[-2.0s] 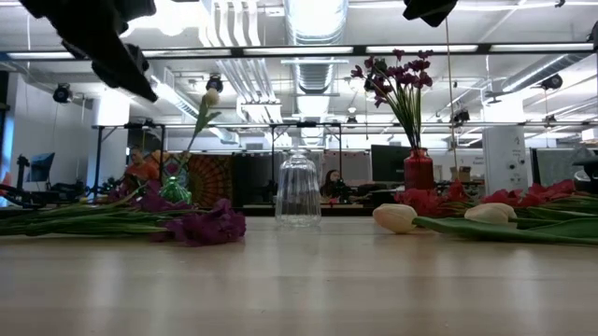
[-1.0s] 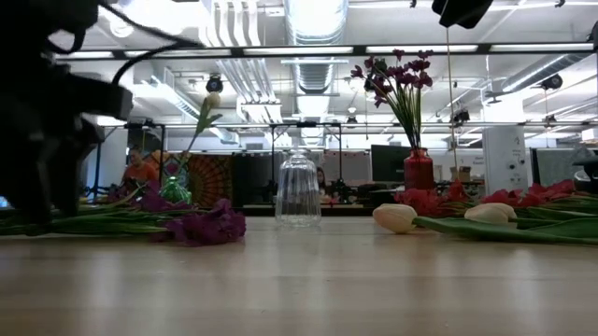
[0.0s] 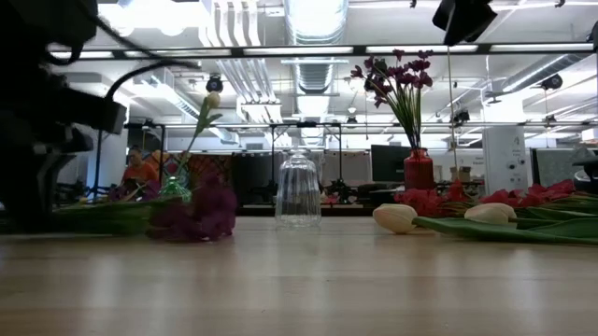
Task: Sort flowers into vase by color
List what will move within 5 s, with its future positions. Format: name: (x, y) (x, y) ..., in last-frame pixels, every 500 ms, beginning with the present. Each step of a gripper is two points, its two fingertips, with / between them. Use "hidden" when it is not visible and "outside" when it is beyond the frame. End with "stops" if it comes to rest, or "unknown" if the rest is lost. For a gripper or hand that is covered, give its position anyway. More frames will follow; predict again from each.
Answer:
purple flower bunch: (138, 215) (148, 119) (157, 22) (194, 24) (229, 29) (251, 32) (265, 32) (270, 31) (290, 30) (299, 32) (301, 35)
robot's left gripper: (37, 228)/(37, 228) (128, 76)/(128, 76) outside outside outside outside outside outside (261, 31)/(259, 19) (217, 34)/(214, 25) (205, 43)/(204, 38)
robot's right gripper: (474, 5)/(450, 40) (472, 23)/(446, 57) (388, 14)/(375, 41) outside outside outside outside outside outside outside (286, 14)/(286, 15)

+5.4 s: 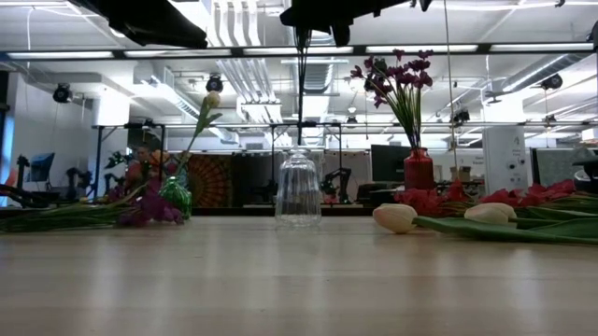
purple flower bunch: (303, 37) (304, 42) (305, 46) (306, 49) (305, 57) (303, 77) (306, 84) (308, 84) (312, 82) (328, 82) (332, 83)
robot's left gripper: (205, 44)/(203, 38) (204, 44)/(203, 38) (205, 44)/(203, 38) (204, 44)/(203, 39) (204, 44)/(203, 39) (204, 45)/(203, 40) (203, 47)/(203, 42) (202, 50)/(201, 45) (200, 53)/(200, 48) (200, 54)/(200, 49) (191, 70)/(191, 64)
robot's right gripper: (287, 18)/(287, 18) (288, 24)/(288, 25) (291, 38)/(291, 38) (291, 39)/(291, 40) (290, 38)/(292, 42) (290, 38)/(294, 46) (299, 41)/(304, 54) (306, 38)/(313, 56) (323, 22)/(328, 43) (338, 9)/(343, 32) outside/(364, 19)

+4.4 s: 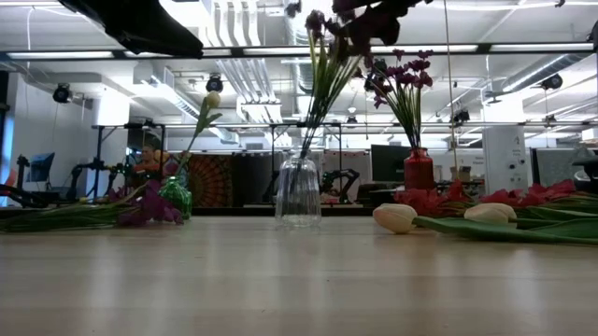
purple flower bunch: (327, 82) (331, 82) (335, 88) stops
robot's left gripper: (200, 54)/(200, 49) (195, 63)/(196, 58) (148, 99)/(146, 92) (118, 126)/(117, 122) (115, 137)/(114, 137) (141, 118)/(135, 114) (161, 37)/(146, 33) outside outside outside (227, 26)/(218, 18)
robot's right gripper: (336, 10)/(341, 32) outside/(357, 22) (393, 14)/(399, 38) (414, 3)/(419, 29) (472, 31)/(481, 51) (520, 58)/(531, 74) (505, 106)/(520, 121) (543, 132)/(552, 142) (475, 122)/(491, 128) (432, 101)/(447, 106) (385, 83)/(395, 96)

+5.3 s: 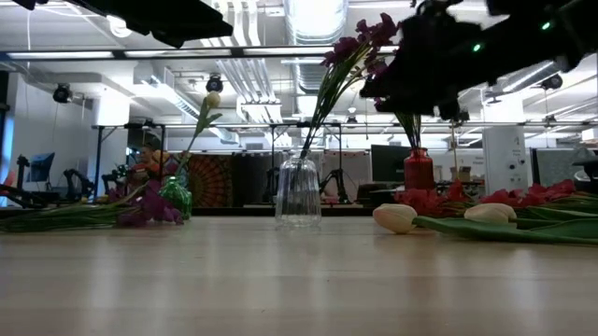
purple flower bunch: (336, 90) (336, 90) (335, 91) (336, 91) (336, 92) (334, 85) (332, 75) (329, 65) (331, 43) (351, 28) (387, 30)
robot's left gripper: (229, 30)/(220, 22) (228, 32)/(220, 26) (228, 34)/(219, 27) (226, 39)/(218, 33) (226, 40)/(217, 34) (226, 40)/(217, 34) (224, 46)/(216, 41) (224, 49)/(217, 45) (224, 50)/(217, 46) (224, 51)/(217, 47) (226, 46)/(219, 43)
robot's right gripper: (361, 94)/(377, 107) (323, 104)/(345, 116) (306, 110)/(327, 121) (307, 109)/(322, 117) (311, 111)/(319, 115) (310, 107)/(314, 109) (306, 100)/(310, 101) (314, 84)/(317, 85) (320, 58)/(323, 60) (344, 25)/(347, 27) (385, 27)/(387, 29)

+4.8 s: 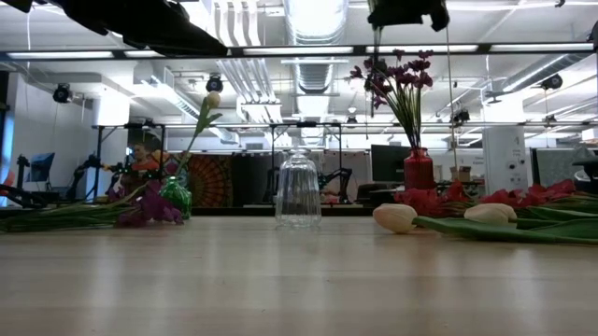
purple flower bunch: (377, 28) (401, 32) (425, 33) (438, 37) (441, 36) (434, 40) (428, 44) (424, 49) (422, 51) (421, 53) (419, 57)
robot's left gripper: (224, 51)/(217, 47) (234, 26)/(228, 26) (248, 27)/(241, 29) (253, 16)/(246, 14) (254, 33)/(249, 32) stops
robot's right gripper: (373, 21)/(375, 23) (392, 37)/(394, 39) (420, 31)/(420, 32) (432, 44)/(433, 45) (435, 37)/(436, 37) (427, 44)/(428, 44) (421, 53)/(422, 53) (419, 59)/(420, 59) (418, 60)/(419, 60) (417, 60)/(418, 60) (414, 64)/(415, 64)

